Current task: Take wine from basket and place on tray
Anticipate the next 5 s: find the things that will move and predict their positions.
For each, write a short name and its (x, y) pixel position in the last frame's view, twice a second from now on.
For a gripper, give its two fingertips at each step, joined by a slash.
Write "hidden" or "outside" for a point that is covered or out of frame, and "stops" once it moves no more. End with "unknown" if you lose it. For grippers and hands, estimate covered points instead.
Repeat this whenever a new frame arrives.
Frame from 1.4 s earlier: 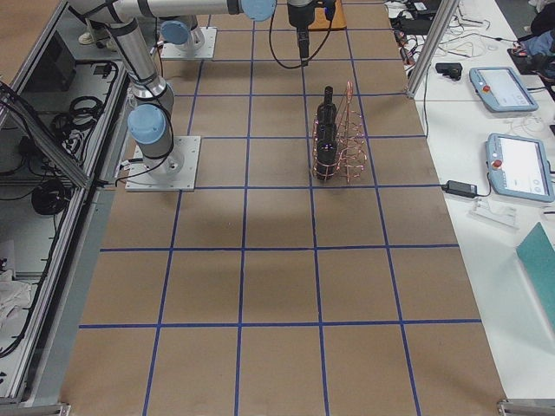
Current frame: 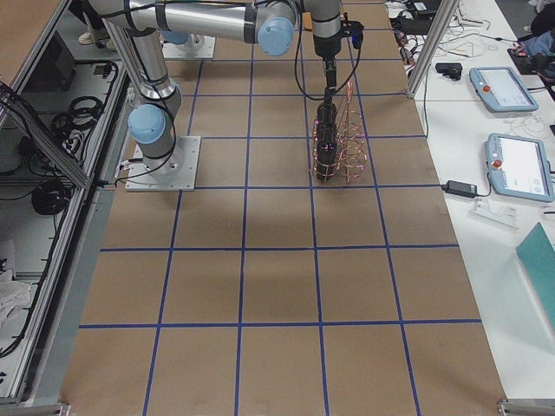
robot's right gripper: (330, 75)/(332, 92) (332, 91)/(334, 107) (329, 99)/(331, 115) (325, 102)/(327, 117) (325, 108)/(327, 121) (322, 112)/(324, 123) (323, 112)/(325, 123) (323, 115)/(324, 123) (324, 118)/(324, 120) (327, 116)/(327, 116) (328, 108)/(330, 121)

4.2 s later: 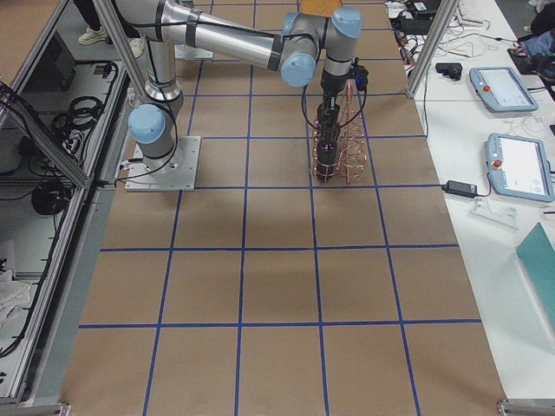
robot's right gripper: (325, 118)/(325, 118) (328, 113)/(328, 118) (329, 109)/(331, 122) (330, 112)/(332, 122) (331, 113)/(332, 121) (332, 112)/(333, 118) (336, 107)/(337, 114) (336, 102)/(337, 109) (333, 96)/(334, 102) (330, 93)/(331, 97) (329, 93)/(329, 93)

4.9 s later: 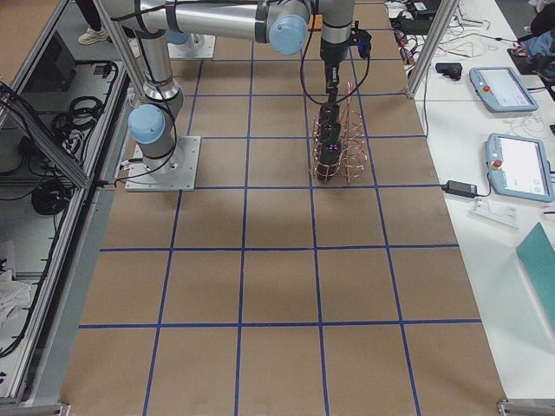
dark wine bottle: (330, 135) (330, 135) (330, 135) (330, 135) (330, 135) (330, 135) (330, 135) (330, 135) (330, 129) (328, 121) (319, 108)
robot's right gripper: (329, 92)/(329, 92) (330, 96)/(333, 104) (333, 101)/(338, 116) (333, 108)/(337, 120) (333, 110)/(336, 121) (333, 111)/(336, 121) (333, 112)/(335, 121) (333, 113)/(334, 120) (334, 112)/(336, 118) (331, 100)/(333, 107) (319, 83)/(320, 90)

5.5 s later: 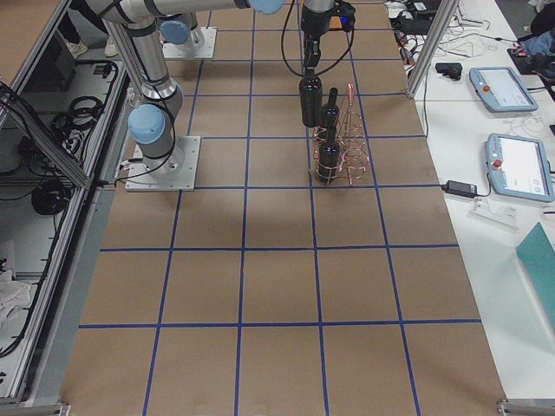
dark wine bottle: (310, 96) (305, 80) (301, 66) (300, 56) (297, 56) stops
robot's left gripper: outside outside outside outside outside outside outside outside outside outside (294, 1)/(296, 10)
robot's right gripper: (307, 67)/(308, 74) (299, 52)/(299, 58) (298, 36)/(298, 42) (296, 30)/(296, 35) (293, 31)/(292, 37) (291, 35)/(290, 40) (290, 37)/(289, 42) (295, 27)/(292, 38) (310, 28)/(310, 42) (321, 47)/(323, 63) (319, 58)/(322, 73)

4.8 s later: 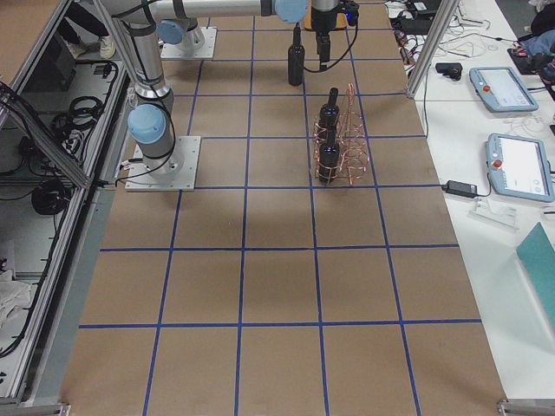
robot's left gripper: outside (299, 9)/(302, 18) (303, 23)/(306, 34) (301, 30)/(304, 42) (300, 31)/(302, 42) (299, 34)/(301, 42) (298, 38)/(299, 42) (307, 18)/(308, 22) outside outside outside

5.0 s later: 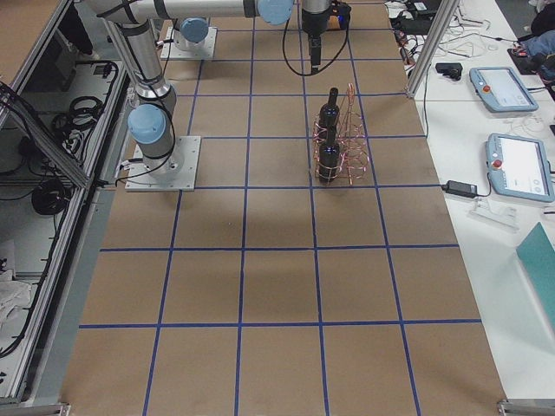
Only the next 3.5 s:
robot's right gripper: (313, 57)/(314, 73) (314, 57)/(316, 74) (314, 59)/(315, 75) (313, 58)/(315, 75) (312, 63)/(314, 79) (310, 66)/(312, 81) (306, 59)/(307, 75) (302, 53)/(303, 70)

